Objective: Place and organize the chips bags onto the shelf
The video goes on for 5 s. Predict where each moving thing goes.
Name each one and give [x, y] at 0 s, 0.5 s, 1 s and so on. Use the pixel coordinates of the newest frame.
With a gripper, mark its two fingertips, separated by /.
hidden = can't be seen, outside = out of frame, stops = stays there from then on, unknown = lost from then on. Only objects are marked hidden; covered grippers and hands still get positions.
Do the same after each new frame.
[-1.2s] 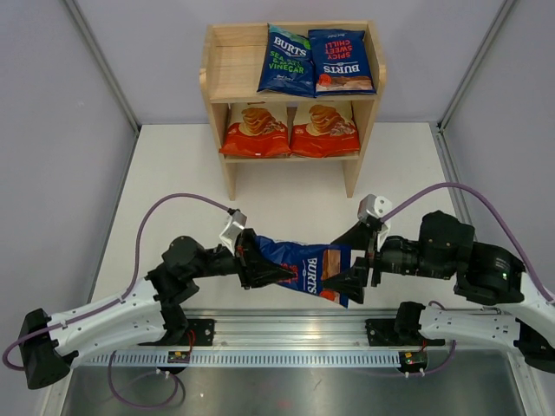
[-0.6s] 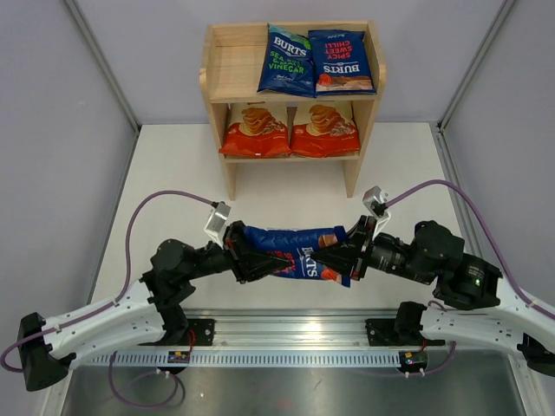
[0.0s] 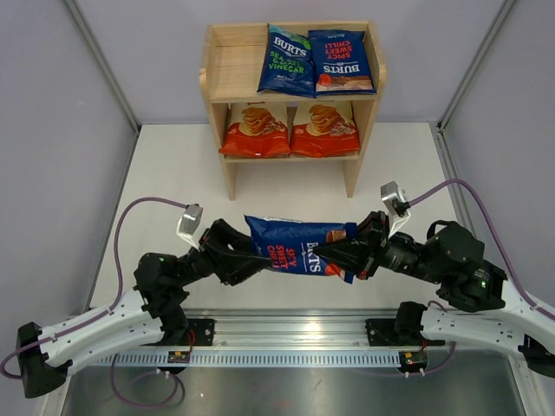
blue Burts spicy sweet chilli chips bag: [301, 248] [294, 240] [265, 188] [226, 93] [215, 44] [227, 37] [241, 52] [238, 55] stops
robot's left gripper: [275, 246]/[272, 258] [270, 246]/[269, 250] [247, 215]/[247, 216] [211, 117]/[213, 115] [223, 71]/[226, 66] [230, 60]/[233, 56] [245, 77]/[248, 73] [239, 87]/[256, 62] [231, 88]/[247, 71] [230, 86]/[236, 80] [234, 88]/[243, 74]
robot's right gripper: [313, 247]/[313, 246] [305, 239]/[306, 235] [350, 211]/[373, 202] [353, 211]/[380, 208] [355, 216]/[379, 212] [365, 219]/[387, 215] [374, 221]/[394, 216] stops

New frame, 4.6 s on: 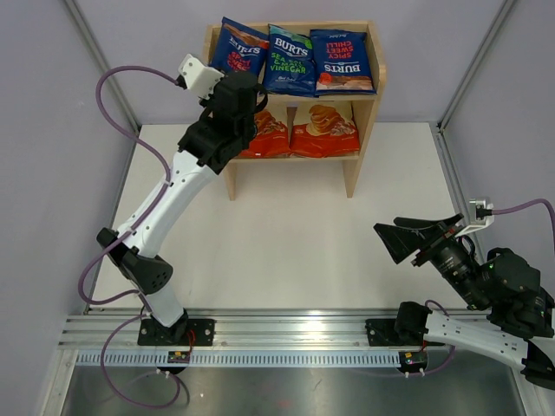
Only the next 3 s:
robot's left gripper: [231, 86]/[236, 79] [230, 90]/[242, 69] [191, 106]/[217, 76] [145, 168]/[184, 159] [162, 210]/[198, 215] [163, 221]/[199, 226] [161, 226]/[196, 230]
robot's right gripper: [376, 223]/[395, 217] [376, 224]/[395, 218] [342, 219]/[375, 212] [343, 199]/[377, 198] [369, 212]/[404, 213] [382, 220]/[417, 222] [381, 224]/[415, 225]

